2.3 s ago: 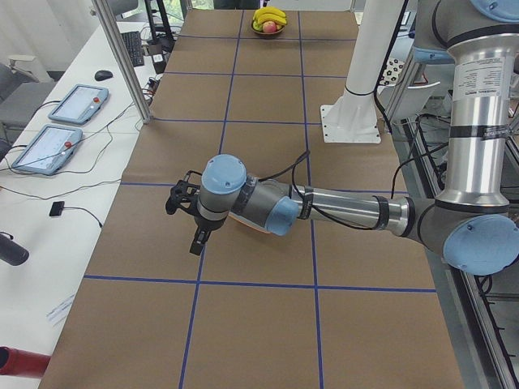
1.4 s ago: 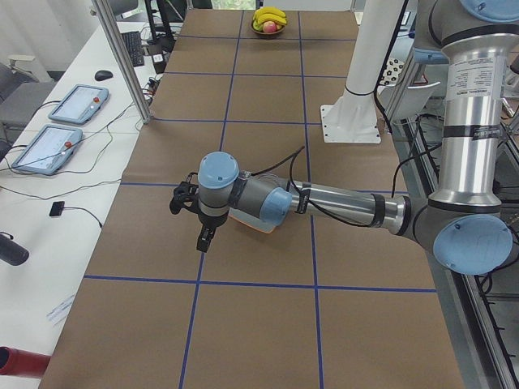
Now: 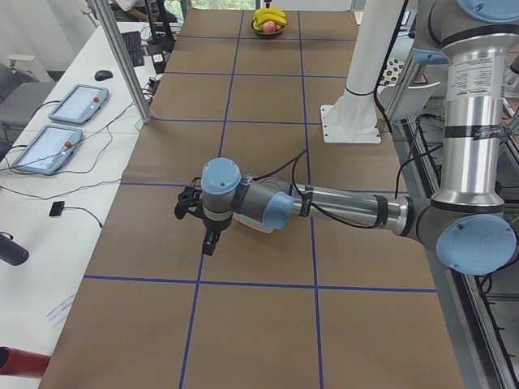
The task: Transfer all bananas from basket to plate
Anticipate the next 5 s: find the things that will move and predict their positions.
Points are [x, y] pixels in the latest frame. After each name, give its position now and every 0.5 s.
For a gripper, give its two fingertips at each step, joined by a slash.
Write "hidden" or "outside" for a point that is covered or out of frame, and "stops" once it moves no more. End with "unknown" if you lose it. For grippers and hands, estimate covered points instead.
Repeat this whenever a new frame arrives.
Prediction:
yellow banana: [270, 11] [270, 11] [270, 11] [270, 11] [270, 11] [270, 11] [270, 11] [268, 9] [266, 6] [260, 5] [251, 6]
robot's left gripper: [210, 250]/[221, 225] [212, 251]/[222, 225] [213, 249]/[224, 223] [214, 247]/[224, 221] [213, 245]/[224, 220] [212, 245]/[223, 219] [212, 244]/[223, 219] [212, 242]/[223, 217] [212, 242]/[223, 216] [211, 240]/[222, 215] [209, 213]/[216, 188]
robot's right gripper: [268, 7]/[266, 2] [272, 8]/[271, 3] [273, 9]/[272, 2] [277, 12]/[275, 5] [279, 12]/[276, 6] [279, 14]/[277, 8] [278, 15]/[277, 10] [277, 13]/[276, 10] [275, 9]/[274, 7] [270, 2]/[269, 0] [261, 5]/[262, 4]

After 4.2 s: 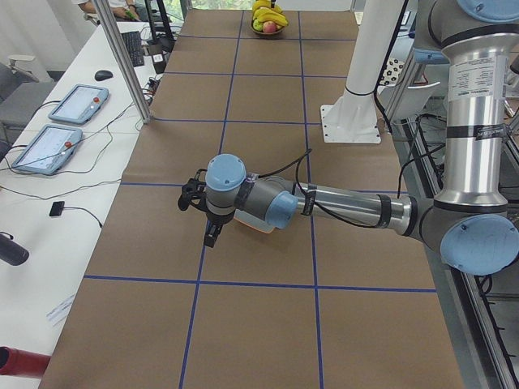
yellow banana: [265, 5] [256, 5] [247, 8] [235, 36] hidden hidden hidden [245, 90] [246, 91] [246, 96] [246, 102]
robot's left gripper: [212, 241]/[223, 216] [211, 235]/[221, 209] [206, 189]/[211, 165] [209, 144]/[211, 121] [214, 120]/[215, 99] [224, 107]/[223, 87] [230, 95]/[227, 76] [237, 96]/[234, 77] [240, 95]/[236, 76] [240, 91]/[238, 82] [240, 93]/[238, 84]
robot's right gripper: [273, 6]/[272, 4] [266, 2]/[266, 0] [256, 9]/[257, 8] [244, 35]/[244, 34] [249, 69]/[249, 68] [254, 83]/[255, 82] [258, 90]/[259, 89] [257, 90]/[258, 90] [256, 90]/[257, 89] [256, 90]/[257, 89] [258, 83]/[260, 83]

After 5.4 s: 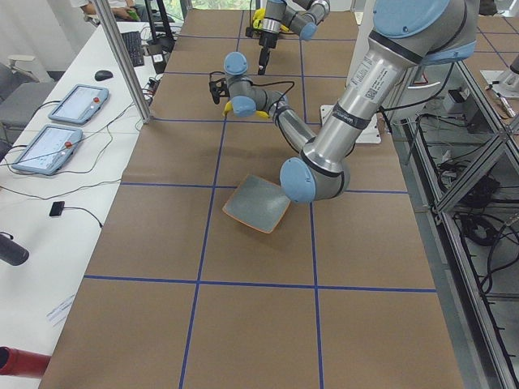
yellow banana: [246, 108] [253, 139] [255, 161] [255, 176] [255, 192] [256, 203] stops
robot's left gripper: [239, 115]/[236, 107] [245, 150]/[244, 143] [250, 175]/[249, 169] [252, 194]/[253, 189] [248, 200]/[249, 195] [247, 204]/[247, 199] [242, 198]/[243, 188] [235, 178]/[236, 166] [236, 165]/[237, 150] stops
robot's right gripper: [259, 73]/[262, 72] [254, 74]/[257, 72] [253, 76]/[257, 73] [252, 77]/[256, 74] [252, 78]/[256, 75] [251, 79]/[255, 76] [251, 79]/[255, 76] [250, 70]/[254, 67] [245, 44]/[249, 40] [253, 25]/[259, 20] [270, 19]/[276, 13]

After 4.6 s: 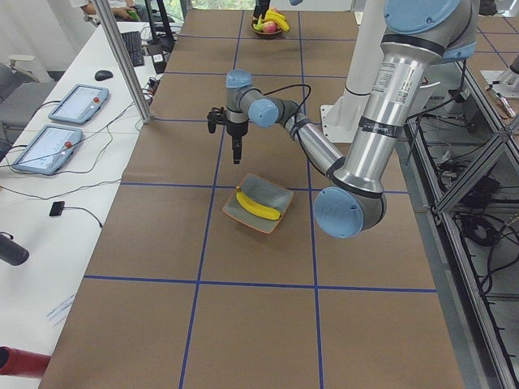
robot's right gripper: [258, 23]/[264, 18] [272, 19]/[278, 12] [273, 20]/[281, 13] [274, 21]/[282, 15] [275, 22]/[283, 16] [276, 23]/[284, 17] [277, 25]/[285, 19] [278, 25]/[283, 22] [279, 24]/[283, 22] [282, 22]/[286, 19] [281, 18]/[284, 16]

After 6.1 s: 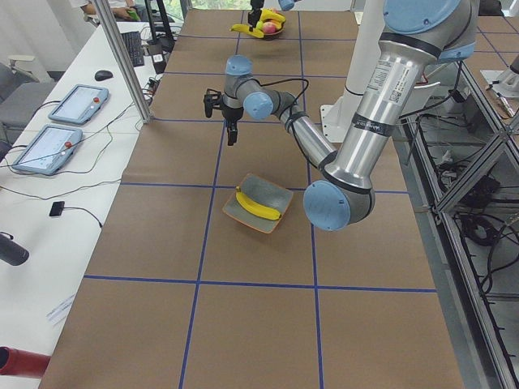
yellow banana: [247, 30] [243, 54] [245, 70] [251, 79] [257, 89] [257, 90] [257, 89] [256, 88] [255, 92] [254, 97] [253, 112]
robot's left gripper: [231, 145]/[229, 128] [225, 135]/[223, 117] [225, 125]/[225, 105] [231, 113]/[232, 92] [237, 104]/[237, 83] [239, 101]/[239, 80] [241, 101]/[240, 80] [243, 99]/[242, 82] [244, 95]/[243, 85] [244, 98]/[243, 88] [239, 122]/[239, 113]
robot's right gripper: [252, 31]/[255, 29] [245, 57]/[247, 56] [253, 77]/[255, 76] [260, 84]/[262, 84] [259, 89]/[262, 89] [259, 89]/[262, 90] [257, 87]/[260, 88] [256, 86]/[259, 88] [256, 86]/[259, 87] [256, 77]/[262, 81] [258, 70]/[264, 74]

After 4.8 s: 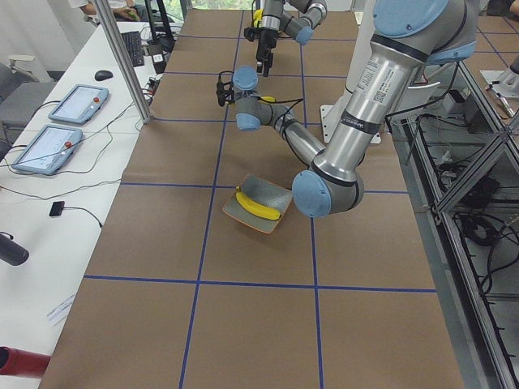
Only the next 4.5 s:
yellow banana: [253, 99] [253, 127] [253, 154] [254, 176] [257, 181] [259, 187] [260, 192] [260, 197] stops
robot's left gripper: [244, 108]/[243, 99] [238, 142]/[239, 133] [243, 175]/[246, 167] [246, 183]/[250, 176] [249, 188]/[252, 181] [249, 191]/[252, 184] [248, 192]/[253, 185] [245, 194]/[255, 180] [243, 182]/[254, 167] [243, 171]/[252, 155]
robot's right gripper: [259, 71]/[265, 75] [256, 71]/[263, 74] [256, 72]/[262, 75] [255, 73]/[261, 76] [254, 73]/[261, 76] [254, 72]/[261, 75] [254, 72]/[261, 75] [255, 69]/[261, 74] [254, 64]/[260, 69] [249, 51]/[255, 53]

